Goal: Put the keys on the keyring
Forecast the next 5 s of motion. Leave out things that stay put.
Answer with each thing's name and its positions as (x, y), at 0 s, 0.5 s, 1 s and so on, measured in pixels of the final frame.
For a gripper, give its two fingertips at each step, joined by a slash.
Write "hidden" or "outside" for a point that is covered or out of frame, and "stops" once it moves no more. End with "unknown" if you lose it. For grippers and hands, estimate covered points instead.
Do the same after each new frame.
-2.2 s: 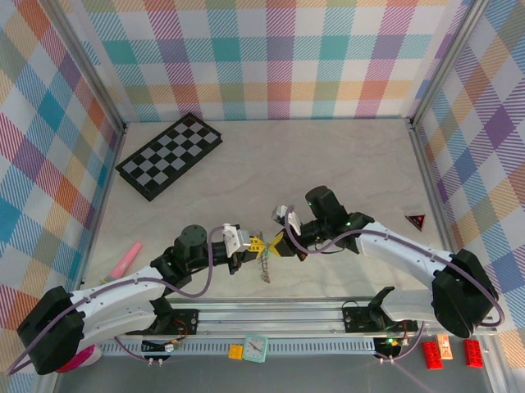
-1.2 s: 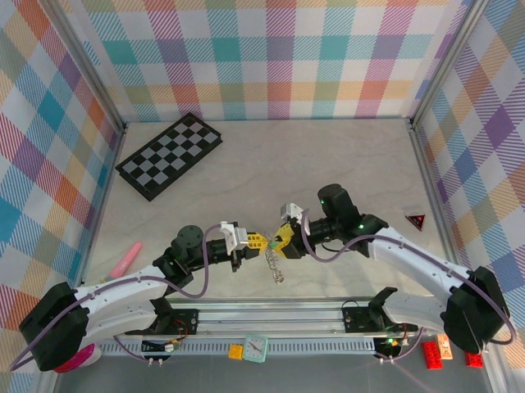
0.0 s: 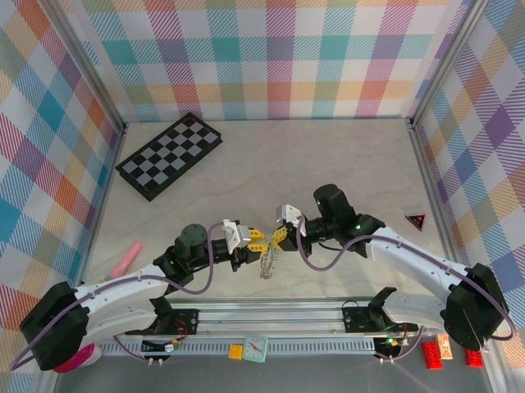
robot's left gripper: (265, 238)/(268, 246) (265, 241)/(266, 247) (267, 248)/(267, 248) (269, 250)/(269, 250) (270, 242)/(271, 247) (269, 249)/(269, 249) (269, 250)/(269, 250) (270, 244)/(270, 244) stops
robot's right gripper: (272, 242)/(272, 242) (270, 245)/(270, 244) (271, 252)/(271, 242) (271, 251)/(271, 247) (271, 244)/(271, 244) (272, 253)/(272, 244) (273, 253)/(273, 244) (275, 255)/(277, 244) (272, 249)/(274, 242) stops

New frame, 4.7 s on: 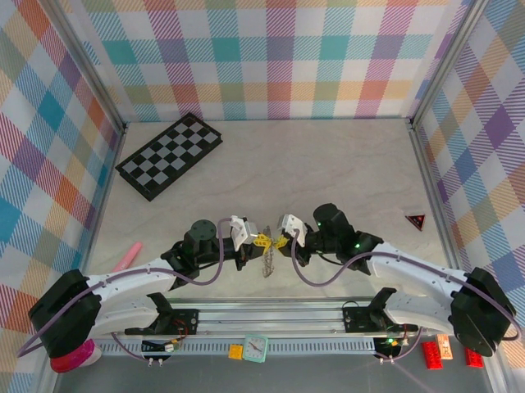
large metal keyring disc with small rings: (267, 251) (268, 260) (265, 263) (262, 264) (266, 262) (269, 252) (251, 241) (238, 242) (256, 245) stops
key with pale green tag: (267, 253) (268, 257) (266, 259) (265, 260) (266, 259) (262, 251) (237, 240) (223, 226) (242, 219) stops
key with bright green tag: (276, 245) (274, 248) (273, 251) (271, 254) (272, 253) (271, 241) (268, 229) hidden (292, 244) stops
robot's left gripper: (271, 243)/(271, 243) (269, 246)/(269, 246) (268, 250)/(268, 250) (266, 253)/(266, 253) (265, 253)/(265, 253) (264, 240)/(267, 253) (196, 200)/(222, 214) (167, 199)/(199, 201) (162, 201)/(193, 199) (158, 200)/(185, 197) (164, 194)/(192, 191)
robot's right gripper: (275, 246)/(275, 246) (273, 251)/(273, 251) (271, 254)/(271, 253) (270, 260)/(270, 259) (272, 255)/(272, 254) (276, 245)/(277, 245) (247, 228)/(247, 228) (259, 232)/(259, 232) (291, 247)/(294, 236) (334, 204)/(351, 197) (346, 190)/(365, 188)

